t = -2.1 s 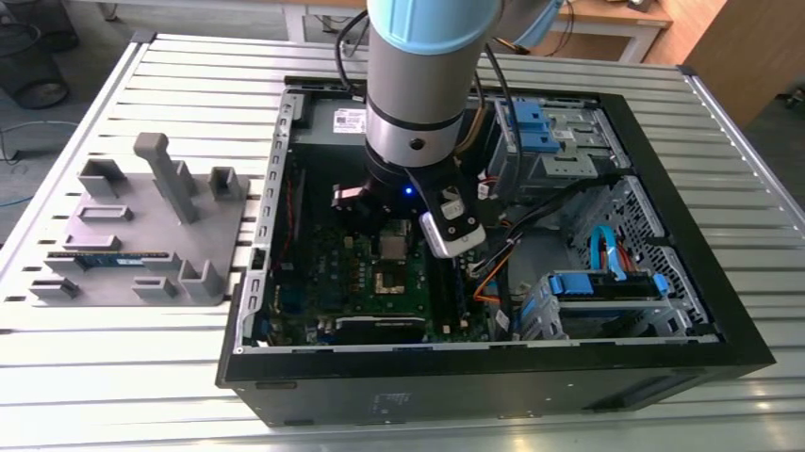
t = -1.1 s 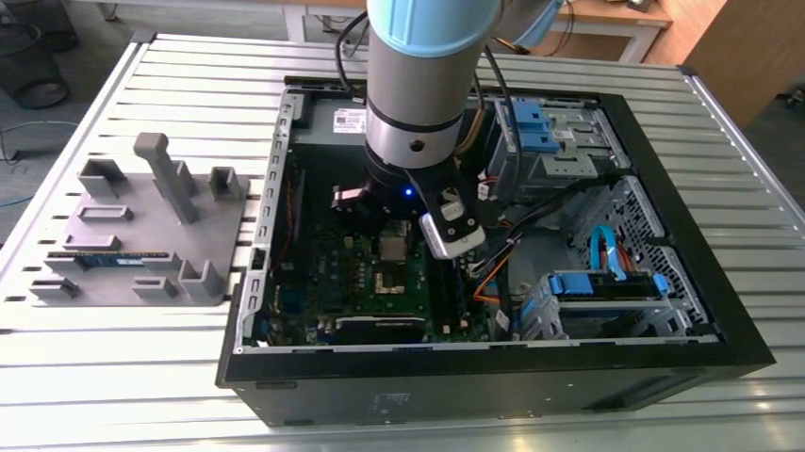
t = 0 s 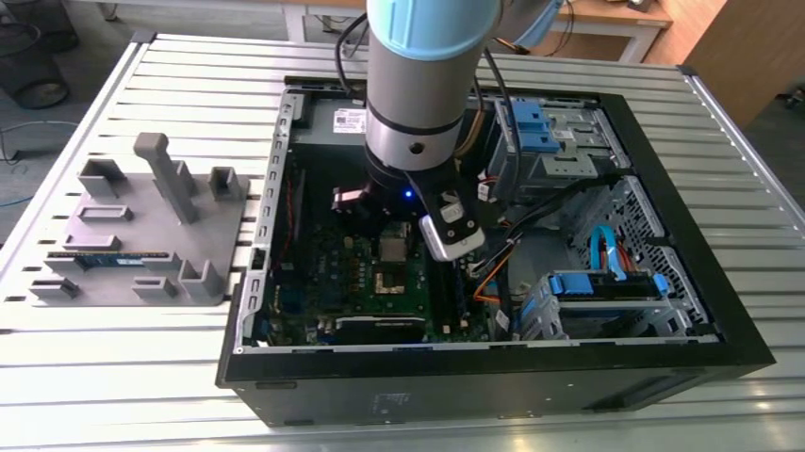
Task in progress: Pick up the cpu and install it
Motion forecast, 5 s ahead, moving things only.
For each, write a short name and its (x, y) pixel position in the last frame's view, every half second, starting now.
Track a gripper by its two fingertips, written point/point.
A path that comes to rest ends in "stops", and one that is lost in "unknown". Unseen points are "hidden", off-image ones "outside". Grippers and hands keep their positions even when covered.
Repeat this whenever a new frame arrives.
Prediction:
gripper: (415, 256)/(383, 257) (415, 257)/(383, 257) (414, 257)/(383, 257) (414, 257)/(383, 258) (414, 258)/(383, 259) (414, 259)/(382, 259) (413, 260)/(382, 260) (412, 262)/(381, 262) (412, 264)/(381, 264) (412, 268)/(381, 269) (412, 273)/(381, 273)

